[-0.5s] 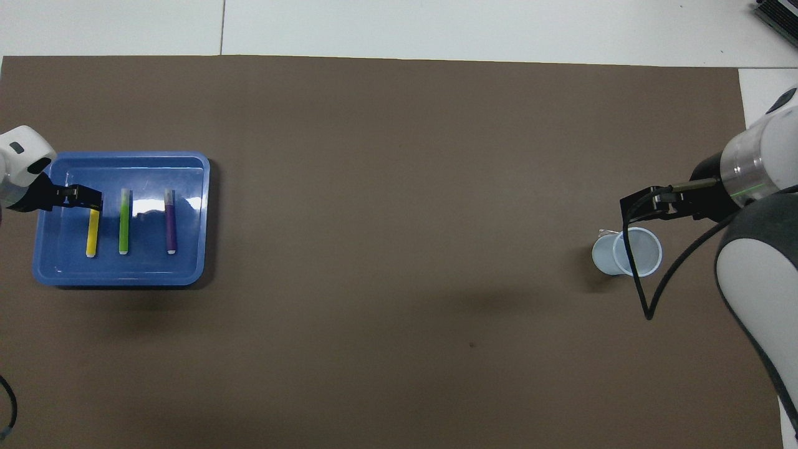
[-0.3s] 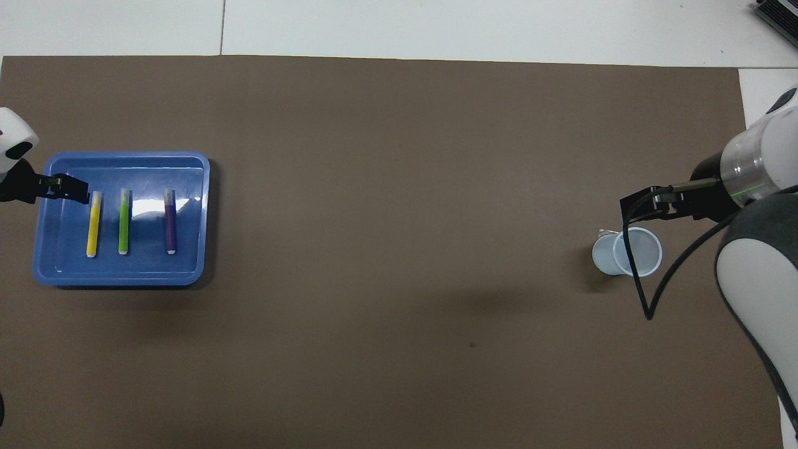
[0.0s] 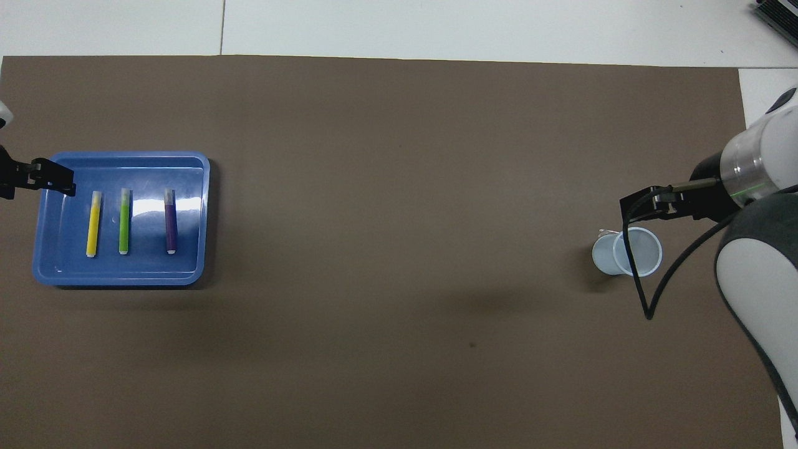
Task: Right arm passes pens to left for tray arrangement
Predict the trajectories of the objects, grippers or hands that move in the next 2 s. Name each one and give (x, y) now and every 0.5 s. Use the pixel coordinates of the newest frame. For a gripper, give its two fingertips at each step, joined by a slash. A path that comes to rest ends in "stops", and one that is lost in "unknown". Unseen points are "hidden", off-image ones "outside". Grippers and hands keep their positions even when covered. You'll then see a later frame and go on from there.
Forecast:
robot's left gripper: (67, 189)/(8, 192) (52, 181)/outside (26, 194)/outside (63, 206)/outside (80, 216)/(9, 222)

